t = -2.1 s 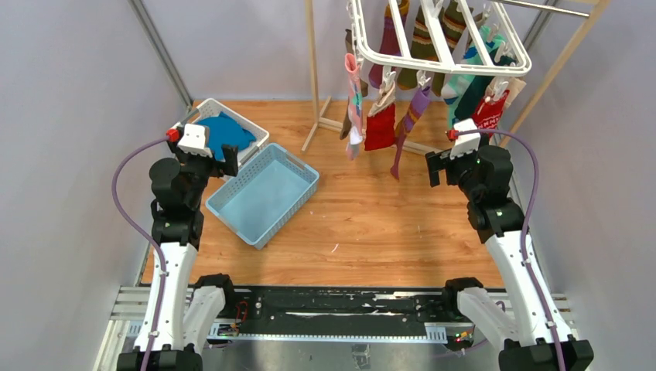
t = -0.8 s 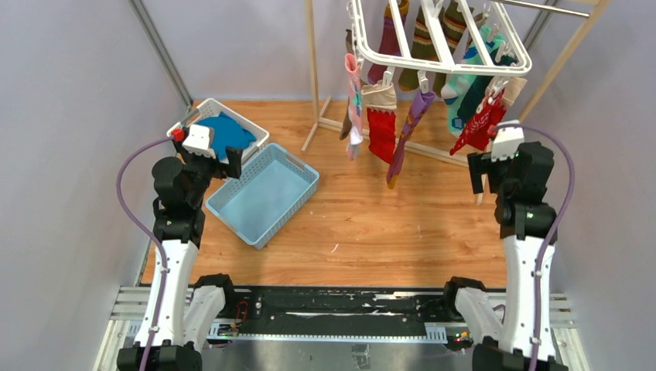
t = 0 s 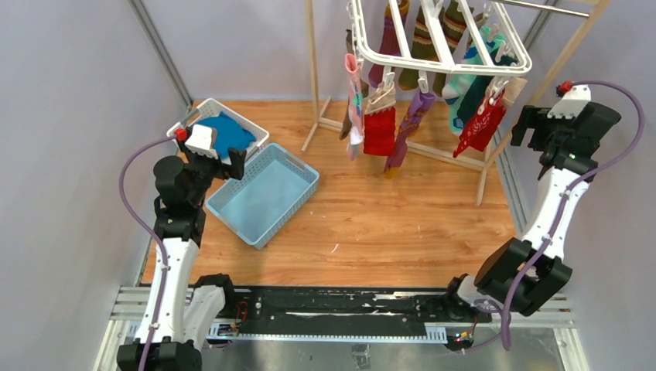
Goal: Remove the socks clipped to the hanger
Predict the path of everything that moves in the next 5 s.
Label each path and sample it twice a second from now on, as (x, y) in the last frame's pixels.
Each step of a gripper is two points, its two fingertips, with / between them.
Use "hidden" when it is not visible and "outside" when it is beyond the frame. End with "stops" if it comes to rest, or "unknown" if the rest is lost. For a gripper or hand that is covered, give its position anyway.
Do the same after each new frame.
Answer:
red sock with beige cuff: (379, 122) (381, 117) (367, 121) (359, 123) (359, 122) (356, 120) (357, 119) (358, 118) (362, 123) (367, 137) (364, 146)
purple striped sock: (408, 131) (409, 131) (396, 136) (387, 138) (387, 136) (385, 137) (386, 137) (386, 136) (390, 138) (396, 150) (394, 154)
white clip hanger: (435, 20) (434, 18) (423, 21) (418, 23) (419, 24) (418, 25) (419, 23) (419, 20) (421, 24) (423, 32) (419, 39)
wooden hanging rack: (436, 74) (434, 73) (427, 76) (423, 78) (423, 78) (423, 78) (423, 77) (423, 75) (425, 78) (425, 85) (421, 90)
pink patterned sock: (354, 106) (354, 107) (341, 107) (334, 105) (335, 102) (332, 105) (332, 105) (334, 104) (337, 107) (339, 121) (335, 129)
robot's left gripper: (213, 140)/(246, 149) (214, 141)/(246, 149) (216, 142)/(248, 151) (217, 142)/(249, 151) (217, 142)/(249, 151) (218, 142)/(250, 151) (224, 142)/(254, 152) (227, 143)/(256, 153) stops
robot's right gripper: (514, 128)/(549, 130) (500, 115)/(523, 114) (507, 121)/(516, 120) (507, 138)/(508, 138) (513, 154)/(514, 154) (498, 150)/(523, 148) (483, 136)/(512, 133) (498, 116)/(521, 116) (510, 113)/(514, 113) (515, 121)/(519, 121) (509, 130)/(515, 130)

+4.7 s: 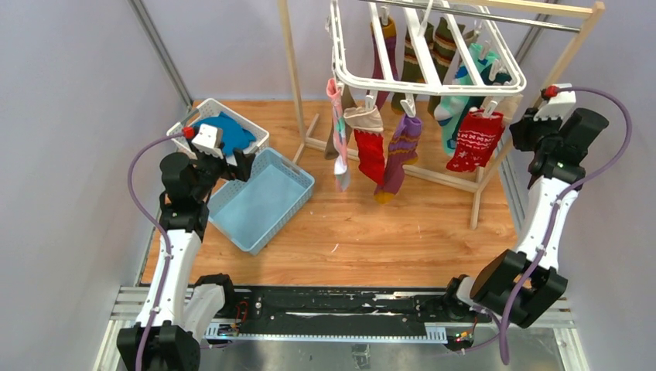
robot's left gripper: (225, 143)/(255, 153) (232, 141)/(260, 155) (236, 137)/(263, 152) (243, 133)/(269, 150) (269, 135)/(291, 158) (295, 126)/(310, 154) (300, 117)/(316, 143) (323, 107)/(338, 135) (338, 105)/(348, 127) (333, 114)/(339, 129) (341, 107)/(347, 125)
robot's right gripper: (512, 126)/(516, 126) (497, 137)/(520, 135) (495, 163)/(534, 157) (447, 180)/(473, 163) (409, 187)/(426, 161) (363, 194)/(368, 162) (345, 161)/(359, 133) (353, 144)/(371, 118) (355, 155)/(372, 127) (356, 159)/(372, 130) (355, 166)/(369, 136)

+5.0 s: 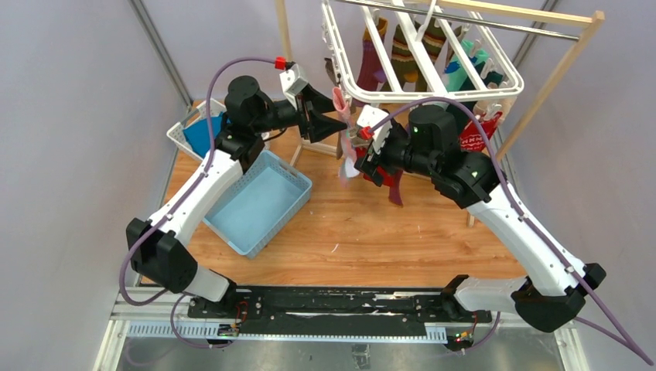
red sock with beige cuff: (373, 152) (371, 155) (368, 159) (355, 144) (347, 135) (339, 139) (346, 134) (345, 141) (346, 142) (345, 144) (341, 152)
purple striped sock: (398, 159) (396, 159) (395, 159) (383, 157) (376, 156) (373, 153) (374, 154) (373, 156) (374, 150) (376, 148) (379, 157)
pink patterned sock: (344, 134) (337, 133) (330, 132) (324, 130) (325, 109) (322, 115) (323, 116) (323, 122) (322, 117) (322, 115) (324, 127)
robot's left gripper: (342, 108)/(347, 124) (338, 125)/(338, 125) (322, 118)/(322, 118) (312, 123)/(313, 124) (301, 120)/(319, 150) (315, 107)/(336, 131) (344, 121)/(346, 126) (339, 137)/(339, 138) (338, 130)/(338, 131) (335, 135)/(335, 136) (332, 149)/(332, 149)
robot's right gripper: (354, 166)/(369, 137) (360, 173)/(373, 142) (343, 154)/(357, 124) (355, 161)/(372, 131) (365, 168)/(381, 136) (372, 170)/(386, 138) (367, 174)/(378, 145) (351, 142)/(363, 116) (341, 116)/(356, 98) (347, 122)/(364, 109) (346, 138)/(358, 123)

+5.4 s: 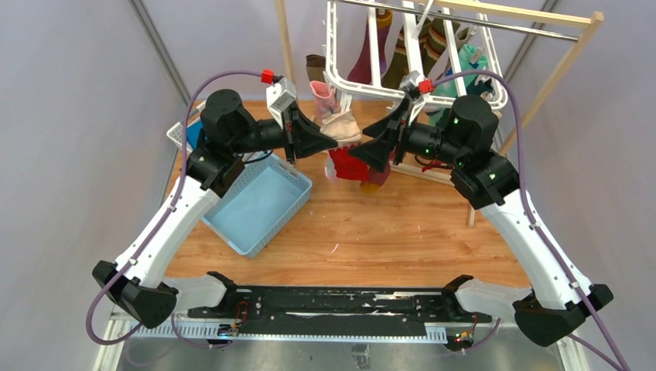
red sock with beige cuff: (346, 148) (353, 152) (358, 155) (358, 155) (358, 155) (355, 151) (355, 150) (355, 150) (354, 153) stops
robot's left gripper: (338, 141)/(338, 142) (341, 139)/(341, 140) (331, 126)/(340, 153) (343, 94)/(351, 118) (350, 91)/(356, 107) (349, 87)/(355, 100) (353, 88)/(355, 94) (346, 83)/(348, 95) (355, 87)/(354, 99) (354, 94)/(351, 101) (355, 94)/(353, 99)
robot's right gripper: (349, 149)/(362, 130) (349, 163)/(352, 156) (355, 162)/(356, 161) (356, 166)/(356, 165) (355, 164)/(355, 163) (350, 155)/(351, 154) (350, 155)/(351, 154) (351, 155)/(352, 154) (350, 163)/(350, 163) stops

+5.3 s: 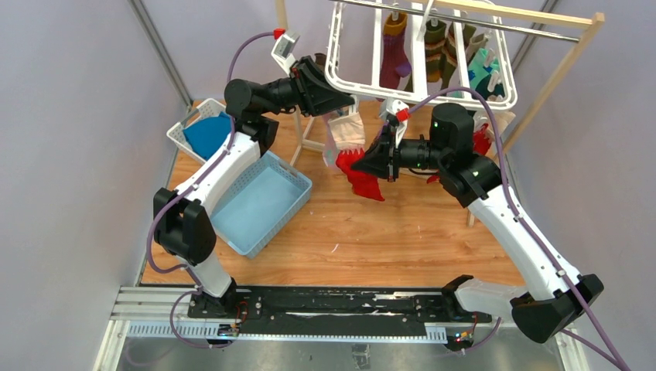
red sock with beige cuff: (355, 157) (361, 153) (366, 154) (367, 158) (368, 166) (366, 178) (346, 186) (309, 198) (270, 192) (261, 202) (261, 202)
purple striped sock: (380, 156) (374, 155) (377, 158) (374, 157) (376, 155) (381, 151) (375, 142) (374, 123) (369, 141) (373, 142) (376, 148)
pink patterned sock: (331, 126) (330, 129) (329, 125) (326, 119) (326, 114) (327, 111) (318, 111) (317, 92) (317, 101) (319, 107) (321, 112)
robot's left gripper: (355, 95)/(354, 98) (354, 92)/(353, 95) (345, 94)/(345, 96) (341, 90)/(341, 91) (339, 94)/(340, 96) (327, 98)/(333, 112) (310, 135)/(319, 163) (202, 104)/(231, 103) (178, 107)/(211, 101) (188, 103)/(221, 103) (248, 107)/(276, 124)
robot's right gripper: (351, 165)/(351, 164) (357, 157)/(357, 156) (363, 155)/(363, 154) (359, 157)/(360, 156) (357, 168)/(358, 168) (358, 177)/(359, 177) (330, 180)/(330, 179) (289, 191)/(289, 191) (251, 191)/(254, 181) (274, 194)/(281, 161) (358, 189)/(372, 153)

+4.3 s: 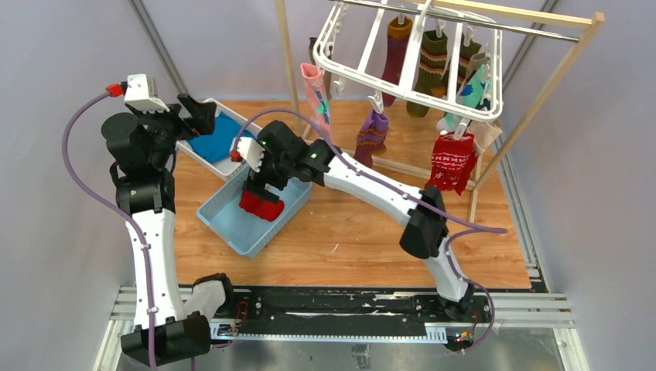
purple striped sock: (371, 139) (377, 146) (374, 152) (379, 153) (384, 148) (384, 163) stops
white clip hanger: (412, 49) (412, 48) (415, 47) (414, 46) (415, 46) (416, 46) stops
pink patterned sock: (318, 107) (322, 108) (320, 124) (326, 117) (326, 125) (329, 123) (330, 128) (338, 122) (341, 121) (340, 125) (336, 128)
robot's left gripper: (180, 104)/(213, 101) (232, 105)/(262, 119) (262, 111)/(286, 130) (273, 112)/(296, 133) (280, 114)/(301, 136) (325, 118)/(338, 149) (362, 105)/(377, 134) (364, 101)/(381, 126) (372, 104)/(390, 130) (362, 124)/(380, 152) (380, 106)/(398, 132)
robot's right gripper: (259, 198)/(267, 169) (336, 197)/(344, 158) (380, 176)/(401, 147) (365, 155)/(388, 132) (372, 139)/(377, 135) (375, 156)/(376, 154) (373, 159)/(373, 158) (374, 163)/(378, 156) (377, 163)/(377, 162) stops

